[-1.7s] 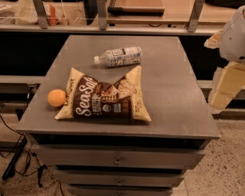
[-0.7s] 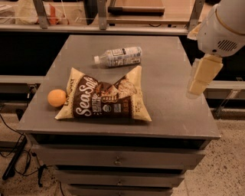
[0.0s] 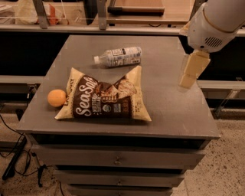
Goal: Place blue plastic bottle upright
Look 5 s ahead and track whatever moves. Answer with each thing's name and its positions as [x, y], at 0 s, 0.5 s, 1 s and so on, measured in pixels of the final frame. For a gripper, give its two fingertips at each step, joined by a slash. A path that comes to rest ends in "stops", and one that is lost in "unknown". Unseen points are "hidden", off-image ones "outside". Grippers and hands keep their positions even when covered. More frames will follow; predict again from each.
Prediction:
robot gripper: [183, 90]/[181, 80] [171, 81]/[169, 73] [159, 73]/[158, 65] [145, 67]/[144, 58] [139, 66]/[139, 56] [134, 63]/[133, 53] [128, 64]/[128, 53] [124, 66]/[123, 54] [121, 68]/[118, 55] stops

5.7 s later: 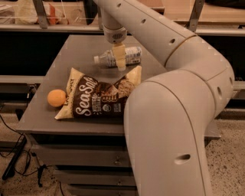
clear plastic water bottle: [120, 57] [120, 57] [120, 57] [120, 57] [120, 56] [120, 56] [121, 52] [123, 47] [124, 41] [126, 37] [127, 36]
robot gripper: [122, 69]/[117, 56] [122, 69]/[117, 55] [121, 69]/[117, 55] [119, 69]/[115, 55] [116, 67]/[114, 56] [115, 65]/[113, 56] [116, 62]/[113, 52] [116, 55]/[115, 45] [117, 48]/[115, 39] [117, 43]/[116, 34] [117, 40]/[117, 31]

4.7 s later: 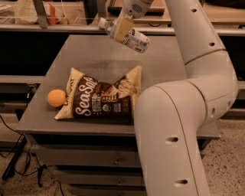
clear plastic water bottle: [126, 36] [128, 35] [129, 35] [134, 38] [141, 39] [147, 40] [148, 39] [151, 36] [154, 34] [157, 33] [159, 33]
robot gripper: [117, 41]/[116, 33] [118, 39]/[117, 31] [119, 37]/[118, 29] [124, 39]/[123, 31] [131, 41]/[131, 32] [137, 41]/[136, 32] [139, 40]/[137, 32] [142, 37]/[141, 28] [145, 35]/[145, 27] [149, 34]/[148, 26] [151, 33]/[150, 25]

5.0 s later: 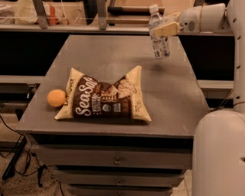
clear plastic water bottle: [159, 33] [160, 34] [160, 35] [160, 37] [160, 38] [160, 38] [158, 39] stops
robot gripper: [151, 33]/[150, 25] [153, 35]/[152, 26] [154, 36]/[153, 27] [154, 38]/[154, 28] [154, 39]/[154, 30] [154, 39]/[154, 30] [154, 39]/[154, 30] [153, 39]/[154, 31] [153, 38]/[154, 30] [153, 40]/[155, 27] [155, 44]/[159, 23]

